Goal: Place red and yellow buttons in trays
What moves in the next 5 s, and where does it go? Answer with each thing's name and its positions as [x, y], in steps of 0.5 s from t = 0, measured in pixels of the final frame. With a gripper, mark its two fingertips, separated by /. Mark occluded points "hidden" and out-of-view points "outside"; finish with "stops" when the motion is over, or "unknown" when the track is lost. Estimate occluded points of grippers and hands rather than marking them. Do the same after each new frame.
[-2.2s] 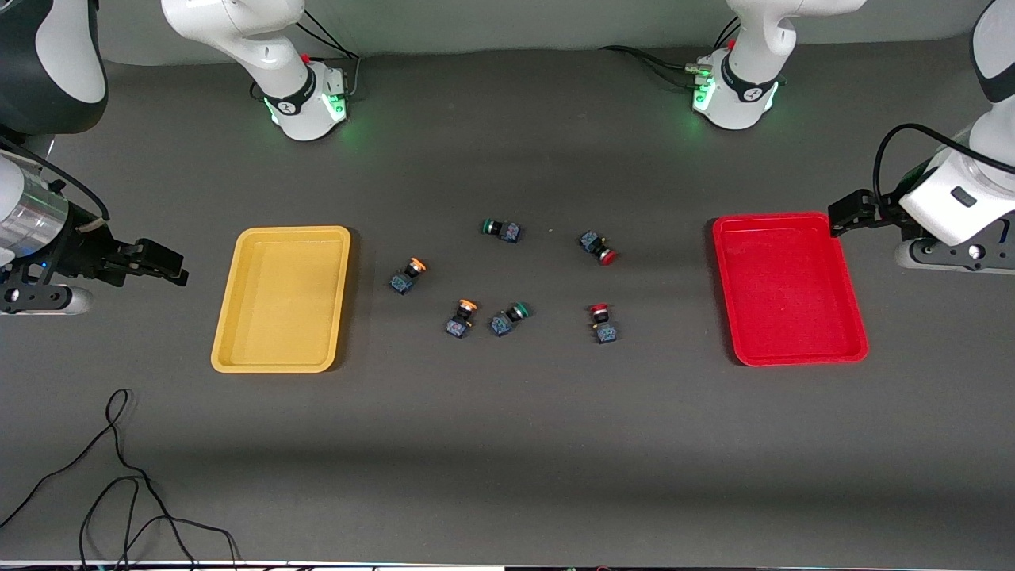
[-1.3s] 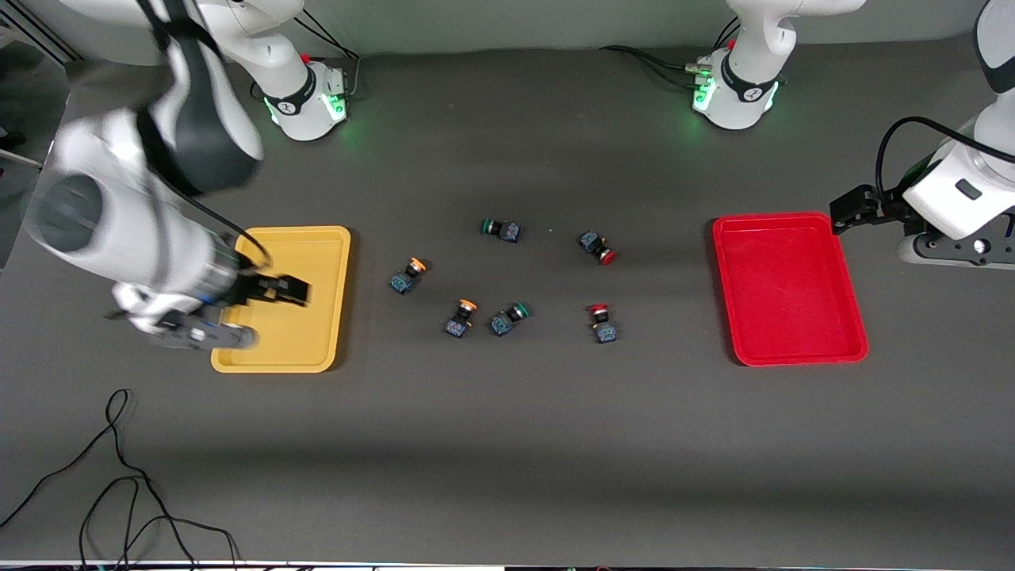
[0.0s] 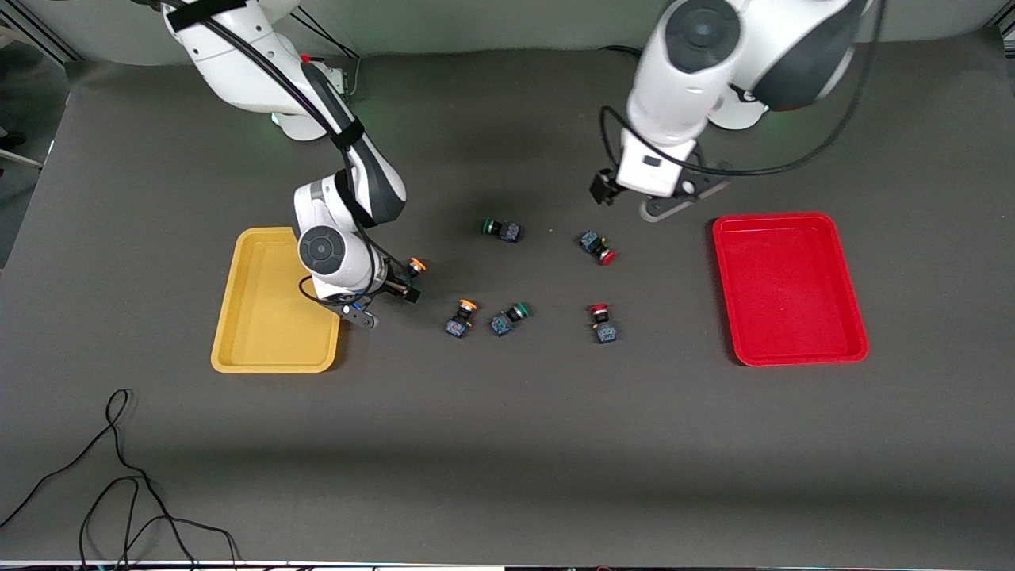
yellow push button: [408, 276] [408, 276] [407, 276] [394, 268] [331, 266] [303, 266] hidden hidden [306, 266] stops
red push button: [598, 247] [598, 247] [598, 247] [598, 247] hidden hidden hidden [820, 273] [774, 292] [762, 298] [761, 298]
robot's left gripper: [611, 201]/[658, 177] [593, 223]/[631, 197] [582, 246]/[615, 223] [579, 252]/[611, 231] [582, 250]/[600, 238] [582, 256]/[597, 247] [653, 251]/[675, 244] [798, 260]/[821, 256] [763, 289]/[783, 287] [757, 298]/[797, 294] [781, 298]/[833, 293]
robot's right gripper: [374, 276]/[408, 294] [386, 277]/[418, 294] [392, 279]/[415, 291] [390, 275]/[405, 283] [307, 271]/[323, 278] [294, 270]/[310, 275] [282, 271]/[318, 282] [309, 292]/[351, 300] [390, 303]/[434, 315] [428, 315]/[469, 325] [431, 324]/[470, 335]

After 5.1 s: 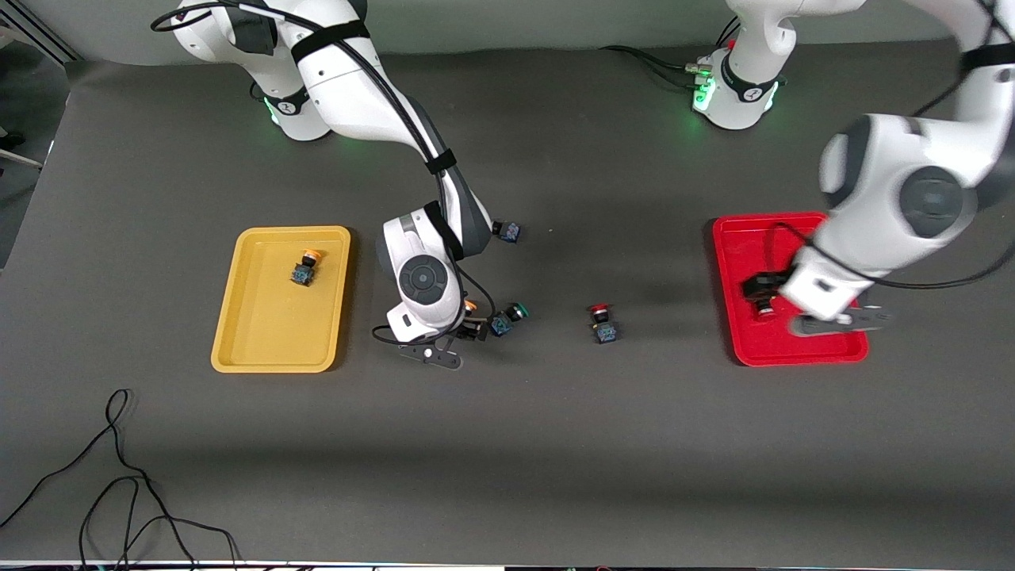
yellow push button: [462, 317] [462, 317] [462, 317] [436, 317] [323, 320] [290, 320] [260, 320] [267, 325] stops
red push button: [603, 324] [603, 324] [603, 324] hidden hidden hidden [817, 281] [819, 286] [817, 289] stops
robot's left gripper: [750, 297]/[802, 291] [617, 306]/[664, 296] [594, 338]/[635, 329] [586, 333]/[621, 325] [596, 342]/[614, 337] [640, 322]/[661, 315] [770, 297]/[793, 295] [820, 296]/[840, 296] [803, 298]/[833, 298] [854, 293]/[905, 294] [896, 261]/[959, 265]
robot's right gripper: [432, 325]/[471, 336] [437, 320]/[475, 330] [447, 324]/[466, 329] [425, 325]/[445, 330] [317, 326]/[339, 331] [233, 315]/[254, 315] [235, 323]/[255, 323] [254, 329]/[279, 329] [227, 334]/[268, 333] [172, 319]/[216, 315] [121, 277]/[169, 271]

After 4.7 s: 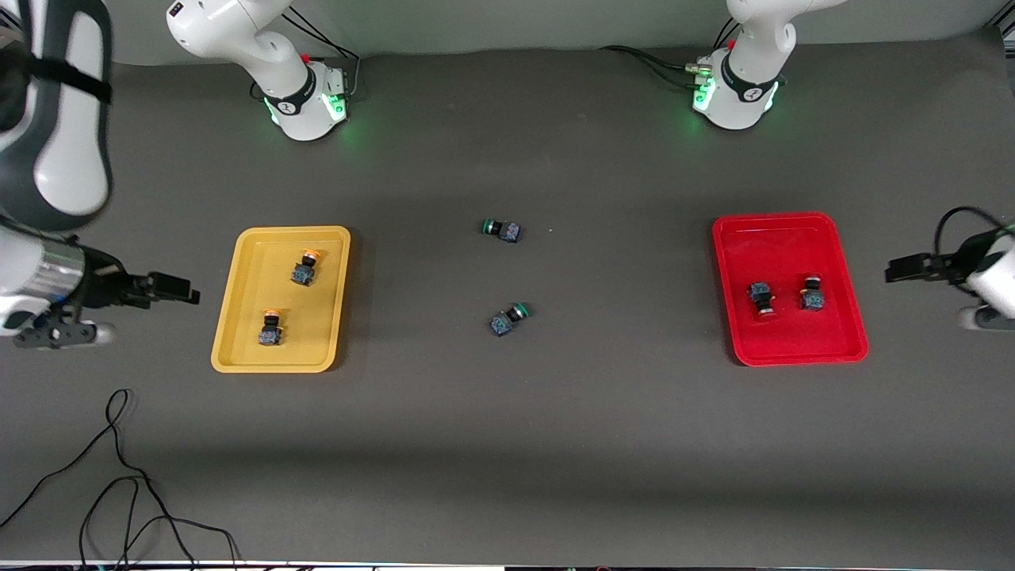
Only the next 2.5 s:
robot's left gripper: [891, 276]/[949, 278] [860, 247]/[926, 252] [829, 240]/[895, 244] stops
robot's right gripper: [150, 302]/[196, 298] [101, 260]/[152, 252] [106, 243]/[162, 236] [113, 238]/[170, 232] [125, 237]/[181, 233] [127, 235]/[185, 235]

